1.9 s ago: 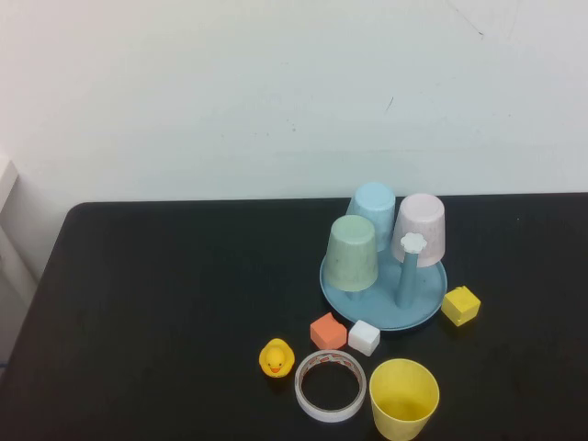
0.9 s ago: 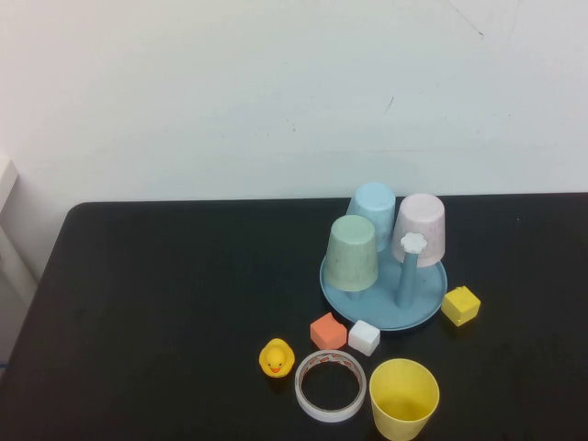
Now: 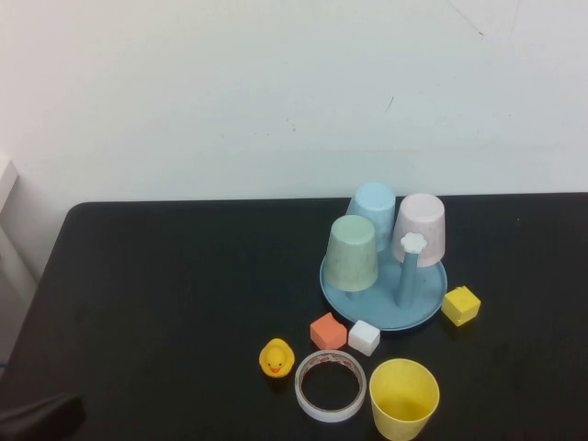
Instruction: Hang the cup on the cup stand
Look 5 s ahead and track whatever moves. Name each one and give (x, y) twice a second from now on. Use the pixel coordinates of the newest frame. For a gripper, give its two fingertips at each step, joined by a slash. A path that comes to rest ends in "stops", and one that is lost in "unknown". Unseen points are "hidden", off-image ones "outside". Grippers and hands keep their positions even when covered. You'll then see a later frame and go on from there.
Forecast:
yellow plastic cup: (403, 398) (403, 398) (403, 398) (403, 398) (400, 385) (395, 369) (360, 326) (305, 265) (271, 227) (274, 232) (281, 239)
robot's left gripper: (87, 412)/(87, 412) (144, 356)/(144, 356) (307, 362)/(307, 362) (370, 364)/(408, 401) (387, 389)/(424, 417) (405, 398)/(406, 399) (381, 306)/(382, 307) (275, 220)/(276, 221) (254, 206)/(256, 207) (257, 207)/(258, 208) (267, 213)/(268, 214)
robot's right gripper: outside outside outside outside outside outside outside outside (485, 361)/(485, 360) (354, 269)/(363, 327) (340, 215)/(358, 276)

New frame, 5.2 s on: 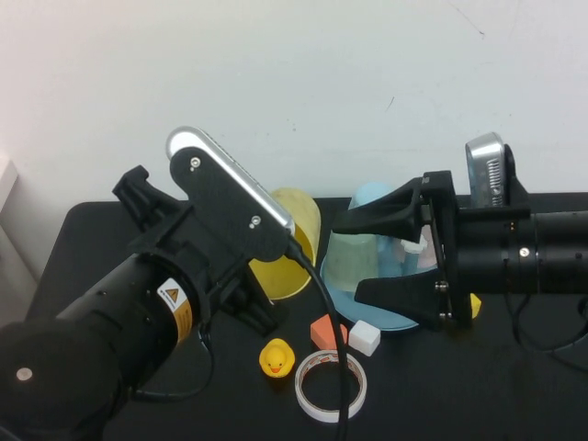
yellow plastic cup: (285, 243) (293, 251) (297, 257) (296, 260) (295, 259) (291, 248) (294, 233) (336, 211) (408, 174) (433, 210) (419, 225)
robot's left gripper: (272, 216)/(273, 217) (289, 226)/(290, 227) (290, 227)/(291, 229) (294, 236)/(295, 237) (293, 235)/(294, 236) (285, 217)/(307, 248) (243, 187)/(281, 222) (105, 261)/(109, 264) (18, 410)/(18, 410) (14, 413)/(14, 413) (14, 413)/(14, 413)
robot's right gripper: (337, 224)/(356, 287) (338, 201)/(357, 265) (299, 209)/(319, 275) (278, 206)/(300, 270) (275, 210)/(294, 264) (271, 197)/(290, 249) (276, 175)/(293, 227) (320, 174)/(339, 181) (368, 177)/(391, 136) (411, 204)/(434, 173) (397, 216)/(416, 187)

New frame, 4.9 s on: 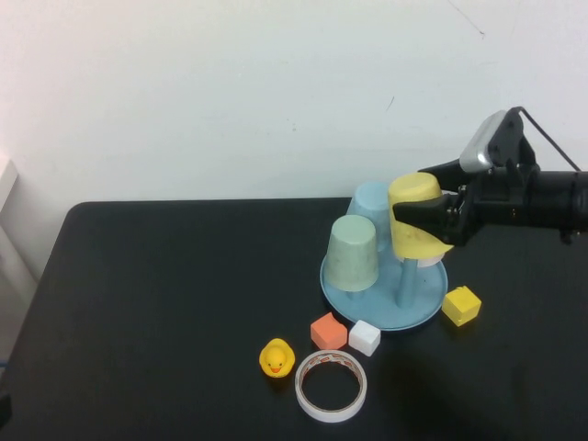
yellow plastic cup: (419, 216) (420, 262) (417, 266) stops
robot's left gripper: (14, 413)/(14, 413) (14, 413)/(14, 414) (5, 439)/(5, 439) (37, 430)/(37, 430) stops
robot's right gripper: (397, 212)/(417, 184) (397, 226)/(420, 192) (437, 173)/(442, 167) outside outside outside outside outside outside outside outside

